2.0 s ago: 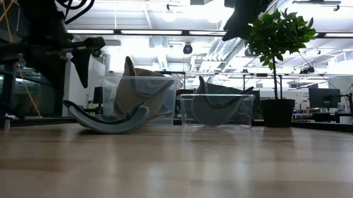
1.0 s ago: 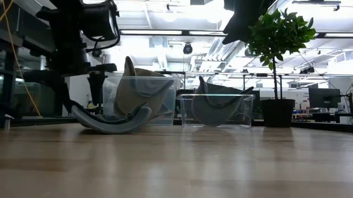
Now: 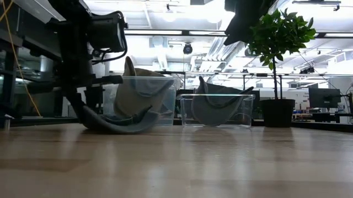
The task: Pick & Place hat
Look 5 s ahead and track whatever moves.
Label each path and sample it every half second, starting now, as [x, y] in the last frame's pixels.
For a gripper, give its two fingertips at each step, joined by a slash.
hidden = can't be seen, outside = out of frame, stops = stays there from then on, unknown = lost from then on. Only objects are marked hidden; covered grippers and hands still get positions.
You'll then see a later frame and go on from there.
gray baseball cap: [118, 119] [118, 117] [145, 104] [163, 63] [161, 53] [174, 40] [177, 37] [179, 36] [183, 32] [188, 30] [189, 28]
robot's left gripper: [87, 120]/[91, 119] [93, 117]/[93, 117] [119, 88]/[119, 88] [136, 53]/[136, 53] [143, 39]/[143, 39] [162, 26]/[162, 26] [166, 22]/[166, 22] [166, 21]/[166, 21] [171, 15]/[171, 15] [172, 13]/[172, 13] [172, 13]/[172, 13]
robot's right gripper: [225, 34]/[224, 44] [225, 34]/[224, 44] [225, 33]/[224, 43] [224, 28]/[222, 39] [222, 14]/[217, 28] [212, 13]/[207, 25] [202, 24]/[198, 36] [201, 26]/[198, 36] [197, 29]/[193, 41] [196, 24]/[191, 35] [193, 30]/[193, 30]

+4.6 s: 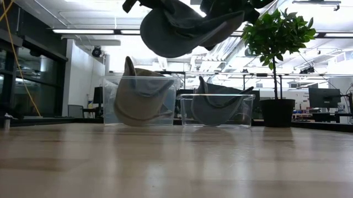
gray baseball cap: [189, 29] [189, 28] [186, 42] [200, 43] [217, 42] [216, 59] [217, 68] [211, 86] [215, 89] [217, 92] [217, 94]
robot's left gripper: [172, 13]/[172, 13] [172, 13]/[173, 13] [172, 14]/[177, 9] [158, 17]/[171, 7] [138, 33]/[151, 27] [142, 42]/[152, 37] [142, 45]/[151, 39] [140, 46]/[149, 40] [140, 45]/[148, 39] [137, 47]/[145, 39] [130, 41]/[138, 33]
robot's right gripper: [196, 25]/[191, 35] [193, 30]/[193, 30] [193, 30]/[193, 30] [202, 28]/[202, 28] [213, 24]/[213, 24] [212, 44]/[212, 44] [212, 50]/[212, 50] [206, 68]/[206, 68] [215, 75]/[215, 75] [216, 82]/[216, 82] [214, 81]/[219, 83]

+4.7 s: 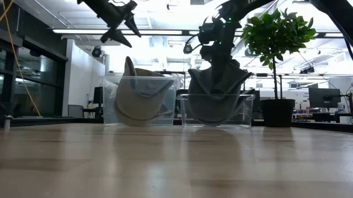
robot's left gripper: [133, 44]/[141, 37] [128, 44]/[136, 36] [128, 44]/[136, 36] [127, 44]/[135, 37] [127, 45]/[135, 37] [124, 46]/[133, 39] [119, 36]/[127, 28] [116, 26]/[123, 11] [106, 42]/[112, 22] [103, 60]/[109, 42] [95, 82]/[102, 64]
robot's right gripper: [216, 82]/[218, 83] [216, 81]/[223, 84] [221, 72]/[229, 72] [213, 63]/[215, 64] [204, 76]/[204, 76] [211, 94]/[211, 94] [213, 73]/[213, 73] [206, 10]/[206, 10] [233, 8]/[233, 8] [261, 25]/[261, 25] [263, 47]/[263, 47]

